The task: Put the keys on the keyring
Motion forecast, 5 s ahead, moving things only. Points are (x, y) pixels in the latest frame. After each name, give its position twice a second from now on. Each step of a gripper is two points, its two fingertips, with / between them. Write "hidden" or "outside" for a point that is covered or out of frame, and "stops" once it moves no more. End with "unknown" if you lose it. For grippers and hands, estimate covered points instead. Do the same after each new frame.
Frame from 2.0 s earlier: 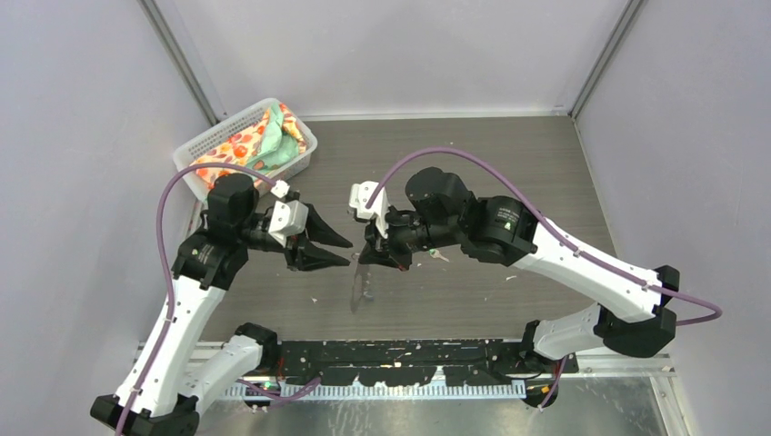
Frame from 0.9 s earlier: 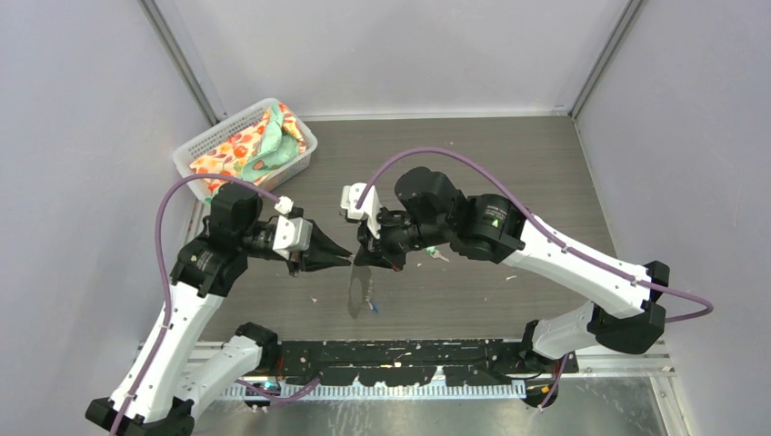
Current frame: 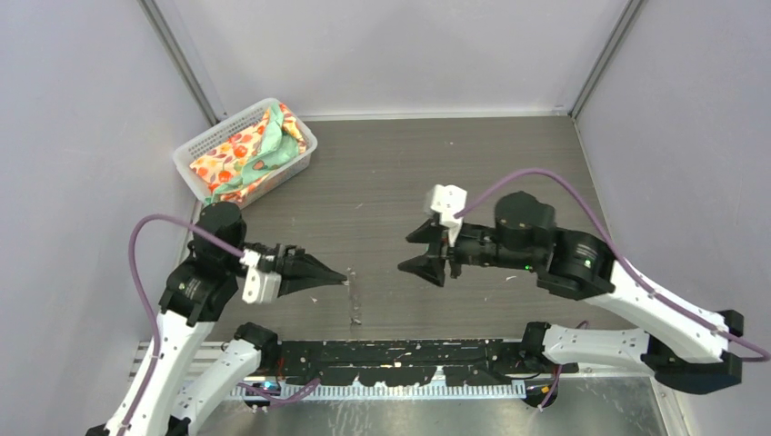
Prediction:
key with blue tag: (357, 322) (369, 319) (352, 325) (369, 315) (372, 313) (358, 329) (352, 325) (364, 324) (351, 333) (364, 312) (362, 311)
key with green tag: hidden hidden (435, 250) (435, 253) hidden (436, 255) (423, 249) (401, 249) (390, 266) (376, 282) (365, 283)
robot's right gripper: (398, 264)/(405, 239) (413, 250)/(428, 229) (424, 230)/(446, 228) (429, 251)/(444, 246) (430, 258)/(441, 249) (427, 257)/(435, 250) (426, 254)/(426, 254) (401, 238)/(401, 238) (390, 258)/(390, 258) (375, 277)/(375, 277) (359, 288)/(359, 288)

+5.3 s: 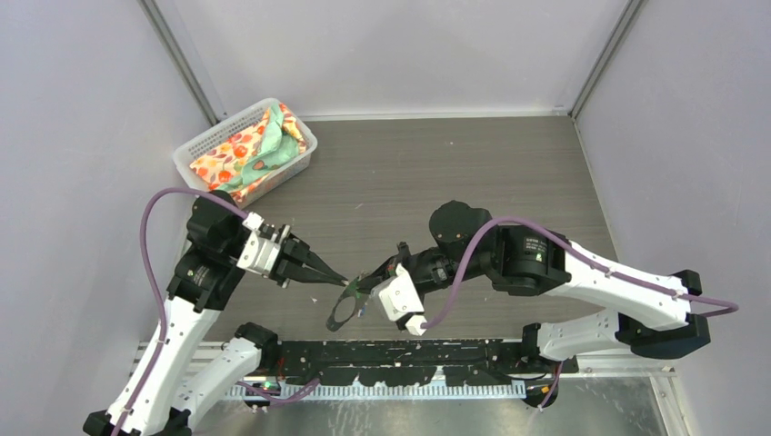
key with green tag: (358, 283) (357, 284) (354, 285) (352, 286) (351, 285) (349, 283) hidden hidden (357, 266) stops
robot's right gripper: (356, 287)/(356, 287) (358, 282)/(358, 282) (357, 284)/(357, 284) (353, 283)/(353, 283) (353, 283)/(353, 283) (347, 281)/(347, 281) (337, 278)/(337, 278) (356, 274)/(356, 274) stops

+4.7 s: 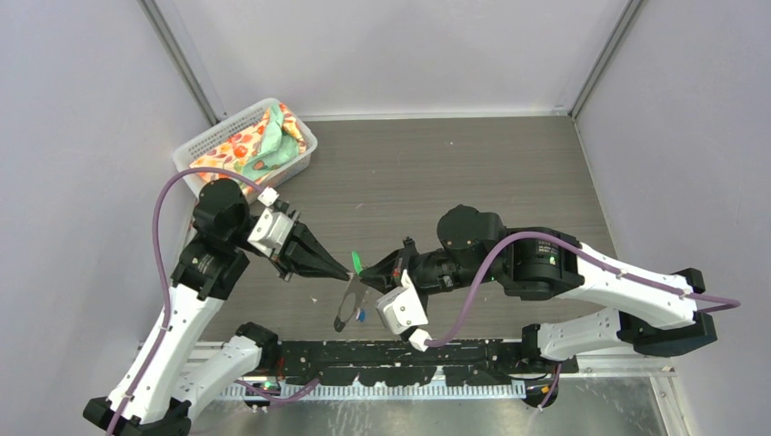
metal keyring holder plate: (352, 302) (353, 305) (351, 307) (350, 304) (347, 309) (349, 310) (354, 304) (355, 317) (357, 314) (369, 314) (363, 306)
key with blue tag: (361, 314) (366, 319) (358, 327) (362, 316) (360, 327) (361, 321) (361, 322) (366, 347) (370, 333) (375, 342) (367, 312)
key with green tag: (357, 264) (358, 265) (354, 266) (355, 266) (351, 272) hidden (363, 264) (376, 270) (383, 275) (374, 281) (373, 288)
robot's right gripper: (360, 277)/(360, 277) (359, 277)/(359, 277) (356, 277)/(356, 277) (356, 277)/(356, 277) (347, 277)/(347, 277) (344, 269)/(344, 269) (369, 269)/(369, 269) (374, 269)/(374, 269) (386, 276)/(386, 276) (377, 284)/(377, 284) (374, 289)/(374, 289)

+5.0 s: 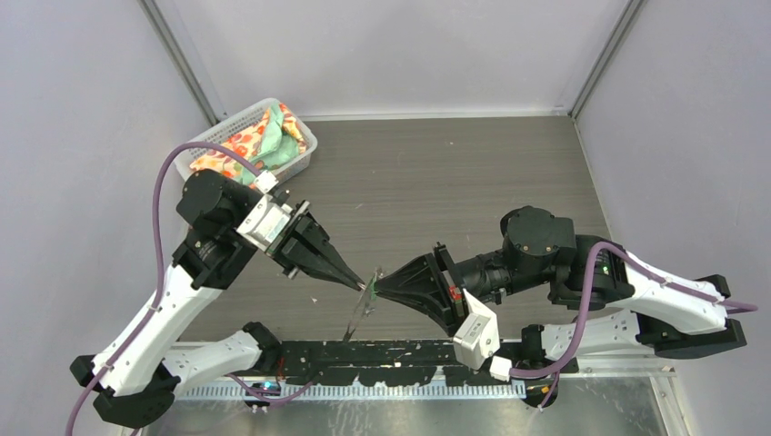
metal keyring holder plate: (363, 306) (366, 320) (366, 318) (366, 313) (365, 306) (372, 298) (370, 288) (373, 290) (379, 294) (367, 294) (369, 295)
key with blue tag: (367, 312) (376, 347) (377, 346) (375, 339) (371, 328) (383, 326) (379, 309) (383, 305) (389, 308) (370, 317) (374, 317)
key with green tag: (373, 288) (369, 292) (373, 288) (375, 284) (375, 281) (381, 275) (379, 277) (378, 273) (382, 267) stops
robot's left gripper: (361, 286)/(360, 286) (361, 286)/(361, 287) (363, 285)/(362, 285) (365, 278)/(365, 278) (367, 276)/(367, 277) (371, 266)/(370, 267) (373, 262)/(372, 263) (371, 267)/(370, 268) (372, 265)/(372, 266) stops
robot's right gripper: (374, 289)/(374, 289) (372, 288)/(372, 288) (373, 283)/(373, 283) (377, 280)/(377, 280) (377, 276)/(377, 276) (381, 273)/(381, 273) (379, 275)/(379, 275) (391, 262)/(391, 262) (385, 263)/(385, 263) stops

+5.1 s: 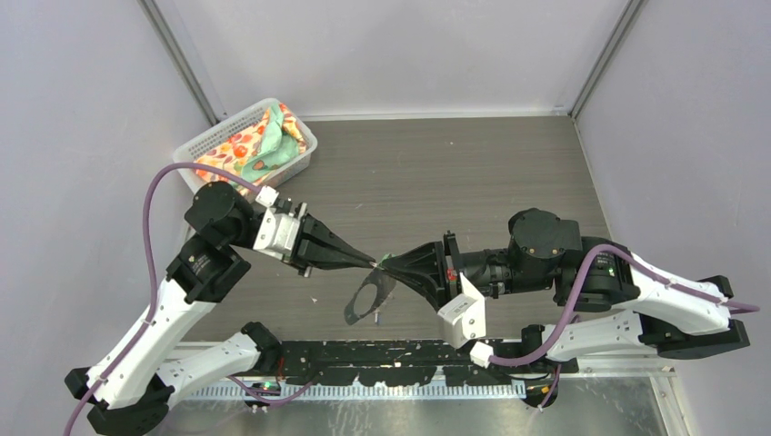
metal keyring holder plate: (370, 295) (369, 298) (371, 302) (377, 297) (376, 291) (379, 284) (376, 285) (376, 284) (373, 278) (370, 265) (373, 264)
key with blue tag: (376, 317) (371, 318) (370, 326) (387, 311) (382, 312) (377, 312) (373, 309) (382, 307) (382, 306) (378, 285) (382, 288)
key with green tag: (384, 260) (381, 259) (377, 261) hidden hidden hidden hidden hidden hidden (360, 233) (361, 228)
robot's left gripper: (373, 262)/(373, 263) (374, 267)/(374, 267) (373, 270)/(373, 271) (372, 268)/(371, 269) (376, 261)/(375, 261) (378, 251)/(378, 252) (372, 251)/(372, 251) (368, 252)/(368, 253) (366, 253)/(366, 253) (368, 233)/(368, 234) (369, 233)/(369, 233)
robot's right gripper: (381, 266)/(381, 266) (375, 270)/(375, 270) (368, 269)/(368, 269) (366, 259)/(366, 259) (362, 252)/(361, 245) (365, 242)/(363, 231) (359, 243)/(356, 220) (361, 243)/(359, 218) (359, 236)/(359, 208) (377, 236)/(378, 205) (368, 235)/(368, 222)

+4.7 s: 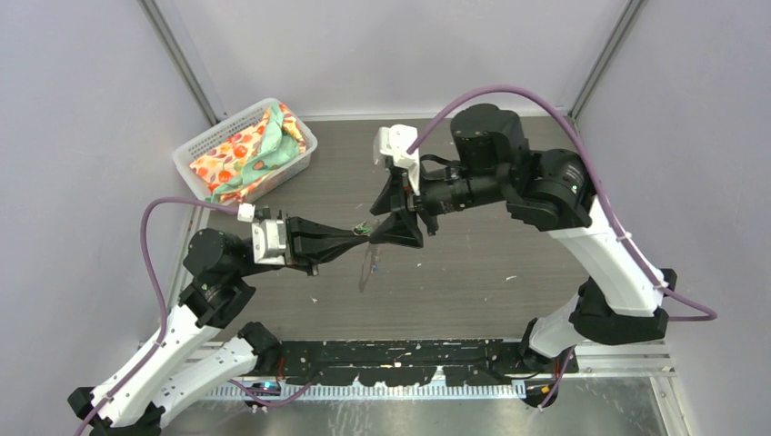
metal keyring holder plate: (369, 258) (376, 267) (376, 268) (376, 268) (378, 270) (381, 287) (383, 292) (378, 294) (376, 298) (380, 296) (372, 288)
key with blue tag: (375, 266) (385, 299) (385, 303) (385, 303) (384, 302) (380, 316) (383, 309) (374, 312) (368, 321) (374, 315) (369, 304)
key with green tag: (361, 230) (361, 228) (363, 227) (365, 229) (367, 237) (364, 261) (365, 271) (365, 271) (363, 273) (362, 273) (358, 267)
robot's left gripper: (368, 233)/(368, 234) (369, 232)/(369, 233) (370, 231)/(370, 231) (364, 228)/(366, 236) (352, 225)/(358, 249) (358, 252)/(357, 276) (360, 254)/(358, 274) (361, 259)/(360, 272) (364, 263)/(362, 271) (361, 267)/(361, 268) (357, 269)/(357, 269)
robot's right gripper: (371, 237)/(371, 212) (369, 234)/(369, 225) (372, 230)/(372, 230) (384, 223)/(384, 223) (376, 231)/(376, 231) (373, 253)/(373, 253) (373, 262)/(373, 262) (371, 264)/(371, 264) (370, 267)/(370, 267) (369, 264)/(369, 264) (364, 250)/(364, 250)

